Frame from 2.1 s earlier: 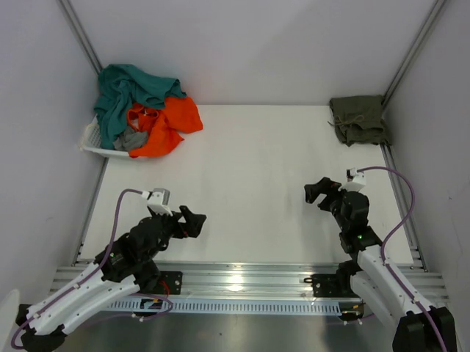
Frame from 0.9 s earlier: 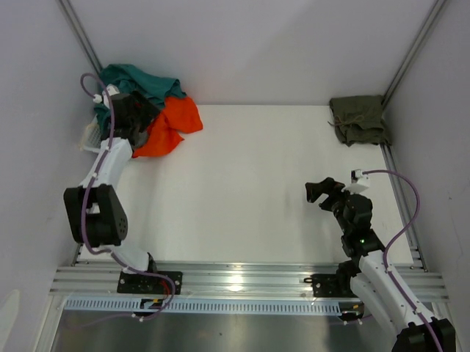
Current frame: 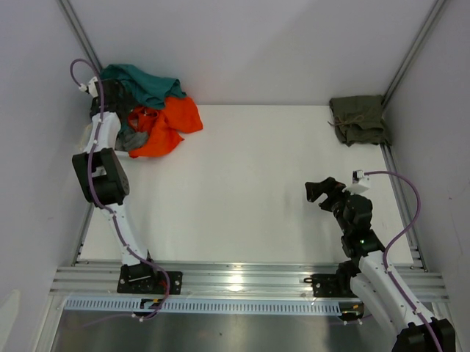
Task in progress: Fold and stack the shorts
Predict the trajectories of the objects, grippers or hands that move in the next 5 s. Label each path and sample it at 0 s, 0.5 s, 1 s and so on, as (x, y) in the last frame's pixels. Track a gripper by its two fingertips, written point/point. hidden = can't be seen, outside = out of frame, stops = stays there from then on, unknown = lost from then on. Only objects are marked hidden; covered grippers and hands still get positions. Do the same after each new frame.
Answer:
teal shorts: (131, 95) (131, 95) (131, 95) (131, 95) (131, 95) (131, 95) (136, 88) (144, 100) (169, 167) (184, 191) (186, 207)
robot's left gripper: (120, 120)/(134, 105) (129, 124)/(138, 114) (127, 122)/(136, 113) (120, 129)/(130, 115) (118, 138)/(126, 121) (119, 127)/(119, 127) (125, 95)/(125, 95) (65, 19)/(65, 19) (155, 113)/(155, 113) (157, 163)/(157, 163) (172, 179)/(172, 179)
robot's right gripper: (307, 183)/(326, 189) (307, 183)/(326, 190) (307, 184)/(326, 190) (306, 185)/(325, 192) (305, 186)/(324, 193) (304, 186)/(323, 193) (305, 185)/(323, 192) (304, 185)/(323, 191) (296, 186)/(312, 183) (250, 218)/(265, 199) (220, 213)/(236, 192)

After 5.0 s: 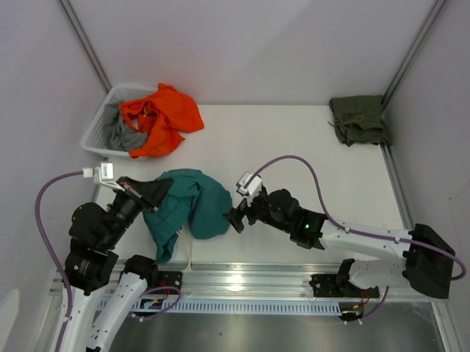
teal shorts: (186, 208) (189, 204) (217, 208) (221, 208) (222, 208) (225, 209) (248, 225) (245, 219) stops
robot's left gripper: (172, 177)/(172, 177) (176, 182)/(177, 182) (172, 186)/(191, 188) (210, 207)/(234, 219) (234, 211)/(258, 227) (242, 218)/(242, 218) (263, 233)/(264, 233) (226, 214)/(246, 218) (243, 216)/(266, 231) (261, 229)/(276, 251) (266, 235)/(277, 259)
robot's right gripper: (223, 214)/(240, 193) (225, 200)/(225, 200) (261, 177)/(261, 177) (268, 180)/(268, 180) (272, 180)/(272, 180) (273, 181)/(273, 181) (279, 183)/(279, 183) (278, 185)/(278, 185) stops

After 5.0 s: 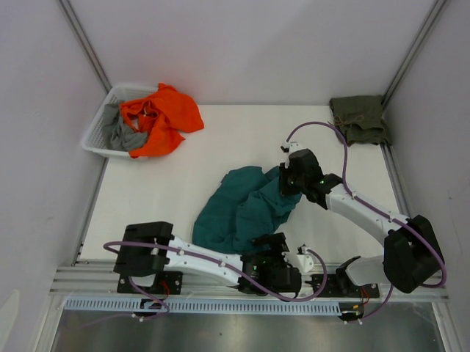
teal shorts: (245, 219) (245, 219) (243, 217) (239, 220) (238, 227) (238, 234) (238, 237) (237, 240) (237, 240) (237, 237) (225, 224)
robot's left gripper: (267, 235)/(278, 259) (254, 232)/(262, 254) (242, 232)/(243, 234) (226, 223)/(228, 225) (230, 230)/(232, 232) (235, 245)/(236, 247) (227, 240)/(236, 255) (220, 218)/(231, 235) (224, 222)/(231, 231) (212, 217)/(212, 217) (188, 200)/(188, 200)
robot's right gripper: (278, 187)/(278, 187) (278, 187)/(278, 187) (278, 187)/(278, 187) (271, 188)/(286, 186) (251, 205)/(262, 189) (238, 238)/(240, 213) (237, 228)/(237, 228) (232, 230)/(232, 230) (231, 229)/(231, 229) (238, 218)/(250, 197) (245, 226)/(258, 203)

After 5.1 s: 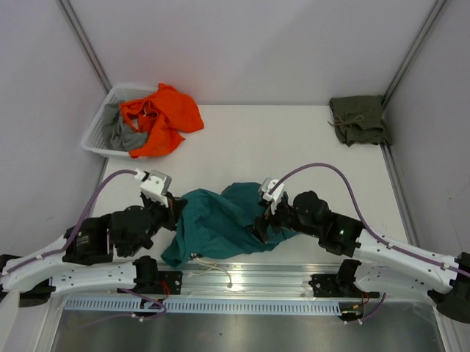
teal shorts: (224, 222) (201, 204) (200, 204) (192, 203) (196, 204) (203, 207) (208, 208) (207, 208) (207, 208) (212, 202) (218, 181)
robot's left gripper: (186, 199)/(186, 199) (163, 175)/(163, 175) (161, 175)/(161, 175) (157, 173)/(157, 173) (158, 176)/(158, 176) (169, 180)/(169, 180) (172, 177)/(172, 177) (172, 177)/(172, 177) (173, 177)/(173, 177) (174, 178)/(174, 178) (156, 149)/(156, 149)
robot's right gripper: (244, 226)/(257, 204) (236, 249)/(244, 226) (243, 227)/(250, 216) (248, 208)/(248, 208) (245, 214)/(245, 214) (259, 201)/(270, 198) (253, 220)/(270, 213) (244, 232)/(261, 227) (241, 228)/(254, 225) (253, 221)/(253, 221) (311, 128)/(311, 128)

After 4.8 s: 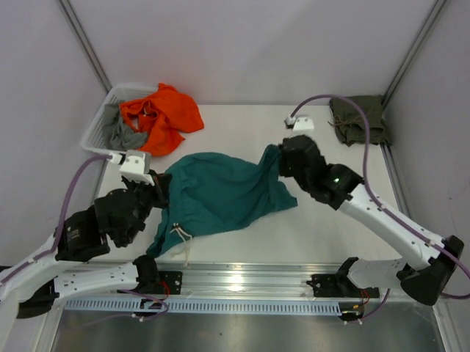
teal shorts: (219, 194) (217, 164) (234, 167) (248, 147) (248, 148) (252, 164) (263, 189) (266, 208) (269, 220) stops
robot's left gripper: (170, 173)/(170, 173) (124, 130)/(124, 130) (100, 133)/(100, 133) (173, 62)/(173, 62) (189, 77)/(189, 77) (197, 172)/(197, 172) (214, 220)/(214, 220) (230, 242)/(228, 256) (214, 220)/(216, 251) (203, 220)/(223, 228) (189, 220)/(209, 219)
robot's right gripper: (283, 159)/(283, 159) (343, 103)/(343, 103) (449, 95)/(449, 95) (358, 55)/(358, 55) (350, 41)/(350, 41) (336, 145)/(336, 145) (355, 186)/(355, 186) (366, 187)/(367, 187) (396, 174)/(415, 183) (318, 157)/(336, 159) (257, 135)/(273, 131)

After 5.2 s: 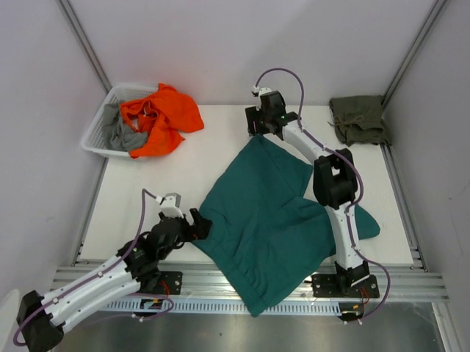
teal shorts: (270, 222) (271, 222) (270, 219) (270, 197) (270, 190) (268, 188) (263, 183) (258, 177) stops
robot's left gripper: (189, 223)/(210, 221) (192, 224)/(210, 222) (198, 218)/(198, 218) (192, 196)/(200, 194) (190, 206)/(210, 201) (197, 204)/(213, 198) (201, 195)/(207, 191) (192, 174)/(195, 172) (171, 164)/(188, 153) (200, 200)/(217, 198) (217, 219)/(233, 222)
robot's right gripper: (250, 131)/(264, 128) (258, 138)/(262, 137) (255, 130)/(255, 130) (257, 105)/(257, 105) (256, 102)/(256, 102) (255, 98)/(255, 98) (255, 99)/(255, 99) (253, 94)/(254, 94) (250, 74)/(269, 76) (309, 104)/(331, 113) (350, 175)/(364, 188)

